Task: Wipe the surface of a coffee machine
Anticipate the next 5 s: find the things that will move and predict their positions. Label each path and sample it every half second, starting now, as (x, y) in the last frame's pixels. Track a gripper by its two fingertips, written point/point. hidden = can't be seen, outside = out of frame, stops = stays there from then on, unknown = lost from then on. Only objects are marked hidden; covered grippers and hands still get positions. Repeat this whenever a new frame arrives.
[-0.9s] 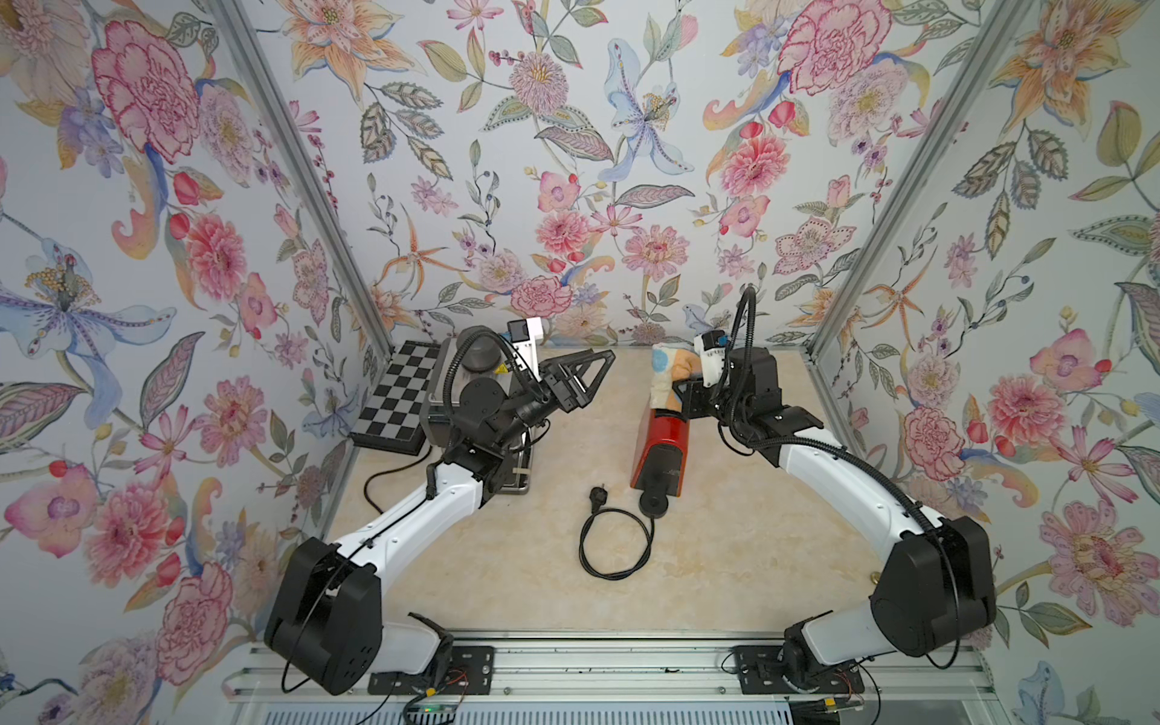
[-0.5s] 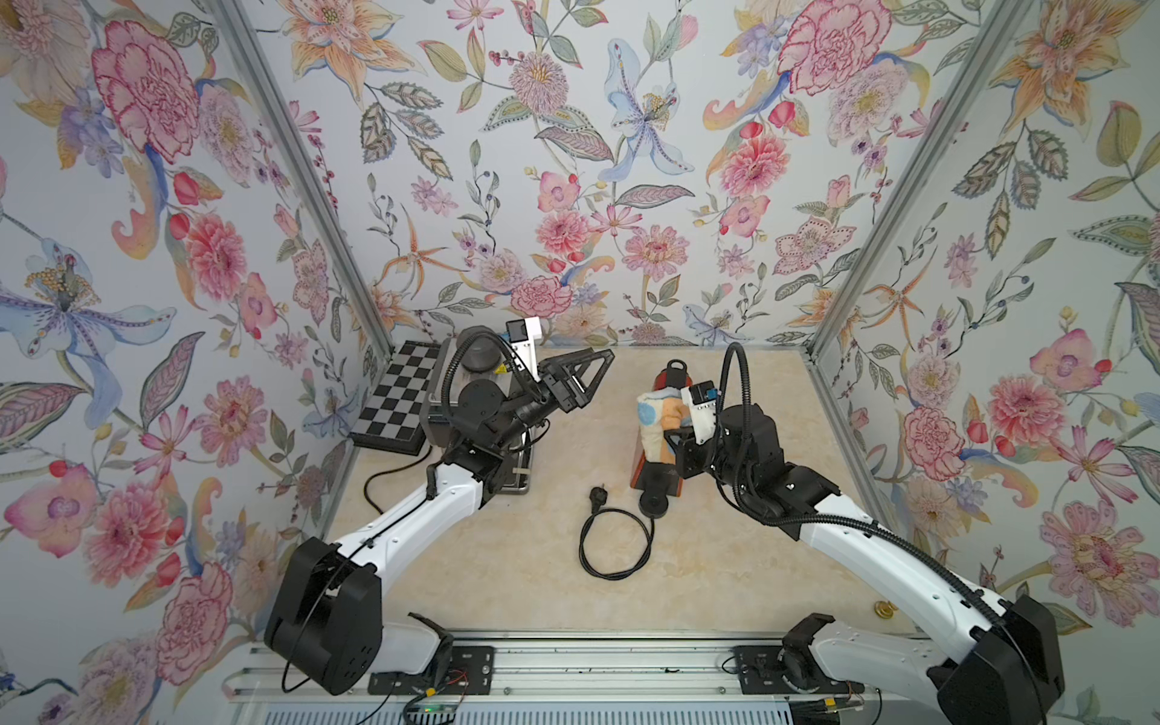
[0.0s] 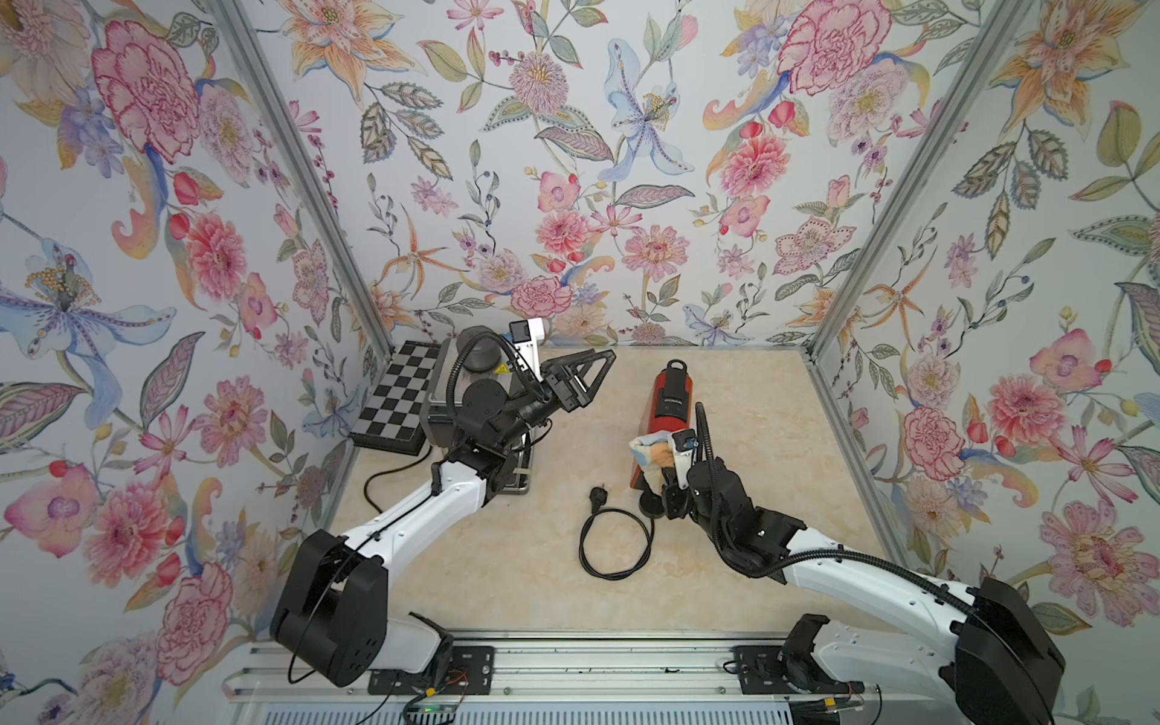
multicolored patterned cloth: (654, 459) (647, 480) (635, 464) (643, 461) (658, 482) (633, 506) (555, 585) (527, 575) (531, 573) stops
left gripper: (616, 355)/(594, 350) (616, 355)/(594, 350) (616, 355)/(594, 350) (616, 357)/(594, 351) (618, 352)/(587, 344) (605, 350)/(564, 343) (527, 337)/(480, 335) (495, 355)/(451, 341) (462, 368)/(423, 356) (429, 380)/(394, 372) (401, 392)/(370, 386)
right gripper: (660, 475)/(665, 469) (651, 491)/(656, 486) (644, 480)/(650, 474) (649, 474)/(655, 469) (665, 495)/(671, 489) (640, 517)/(645, 511) (564, 593)/(565, 585) (531, 580)/(535, 573) (608, 529)/(610, 516) (685, 478)/(686, 460) (745, 448)/(747, 425)

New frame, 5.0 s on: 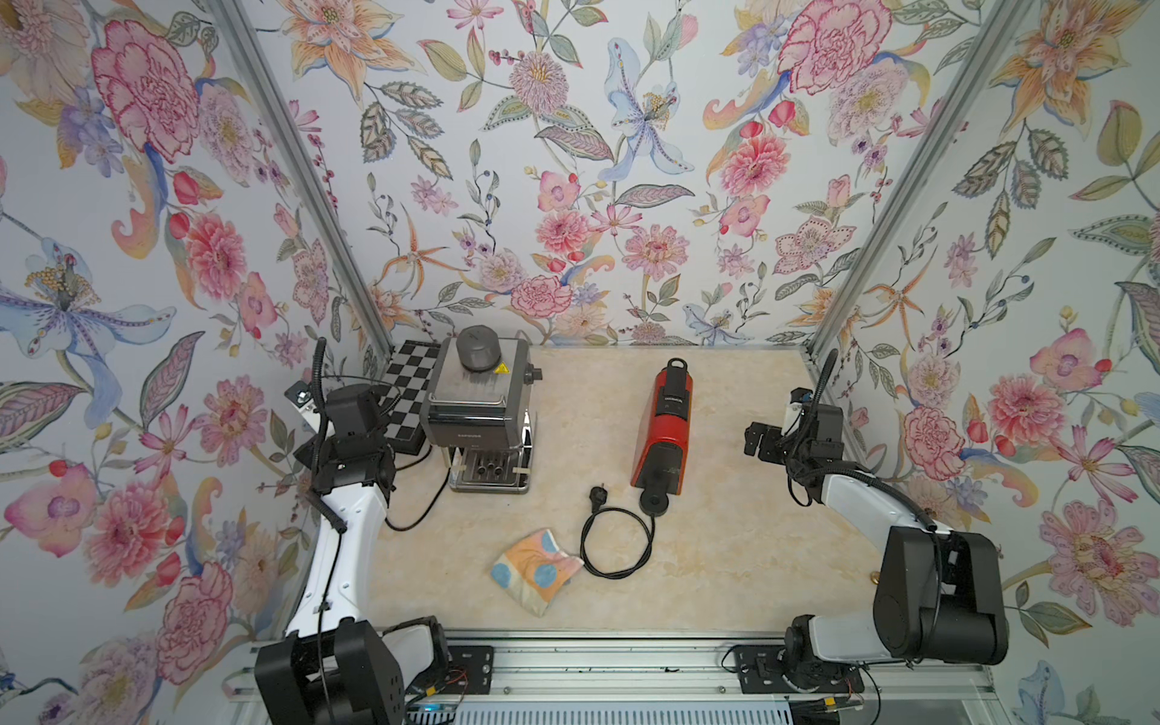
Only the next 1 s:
left gripper: (401, 393)/(370, 386) (402, 442)/(373, 437) (444, 450)/(415, 448)

